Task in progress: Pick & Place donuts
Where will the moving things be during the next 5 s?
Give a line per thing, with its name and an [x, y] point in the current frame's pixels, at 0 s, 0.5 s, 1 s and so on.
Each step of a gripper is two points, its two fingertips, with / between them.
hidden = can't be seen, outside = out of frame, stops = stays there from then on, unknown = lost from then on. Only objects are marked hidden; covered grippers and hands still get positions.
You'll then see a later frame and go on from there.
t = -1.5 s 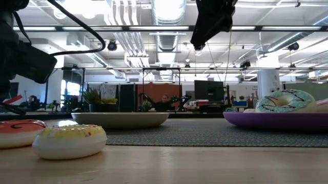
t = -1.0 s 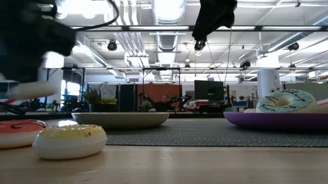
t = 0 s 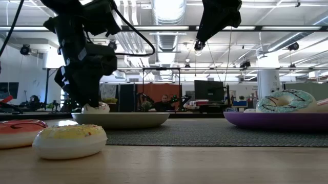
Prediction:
red-iced donut: [17, 133] [17, 133] [17, 133] [17, 133] [18, 134] [52, 112] [115, 91] [125, 109] hidden hidden hidden
robot's left gripper: [94, 108]/[98, 104] [95, 99]/[99, 96] [83, 74]/[83, 67] [45, 84]/[38, 76] [39, 122]/[30, 119] [44, 113]/[44, 112] [121, 87]/[121, 87] [125, 100]/[127, 100] [116, 76]/[116, 71] [100, 85]/[92, 76] [95, 116]/[86, 109]
robot's right gripper: [200, 40]/[202, 42] [200, 40]/[202, 42] [206, 42]/[207, 43] [209, 42]/[210, 44] [214, 41]/[216, 43] [215, 42]/[216, 43] [214, 42]/[216, 44] [213, 42]/[215, 43] [212, 42]/[214, 43] [217, 49]/[219, 50] [220, 47]/[222, 48]

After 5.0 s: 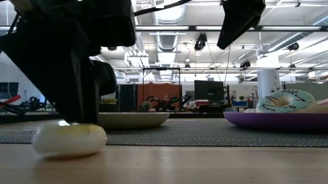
yellow-iced donut with sprinkles: [69, 140] [89, 130] [109, 120] [125, 112] hidden hidden hidden hidden hidden hidden hidden
robot's left gripper: [95, 116]/[86, 109] [89, 126]/[89, 126] [136, 74]/[136, 74] [129, 104]/[129, 103] [125, 41]/[127, 34] [92, 59]/[96, 50] [95, 27]/[90, 14] [85, 26]/[79, 14] [88, 28]/[83, 18] [83, 32]/[78, 25] [81, 49]/[77, 43]
robot's right gripper: [220, 47]/[222, 48] [221, 47]/[222, 48] [221, 48]/[222, 48] [221, 47]/[222, 48] [230, 44]/[230, 44] [285, 53]/[286, 55] [272, 41]/[273, 44] stops

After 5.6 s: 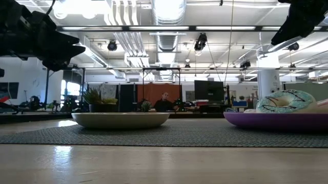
robot's right gripper: [273, 43]/[272, 44] [273, 43]/[272, 44] [264, 30]/[264, 33] outside outside [273, 5]/[269, 10] [271, 30]/[266, 34] [264, 41]/[260, 44] stops

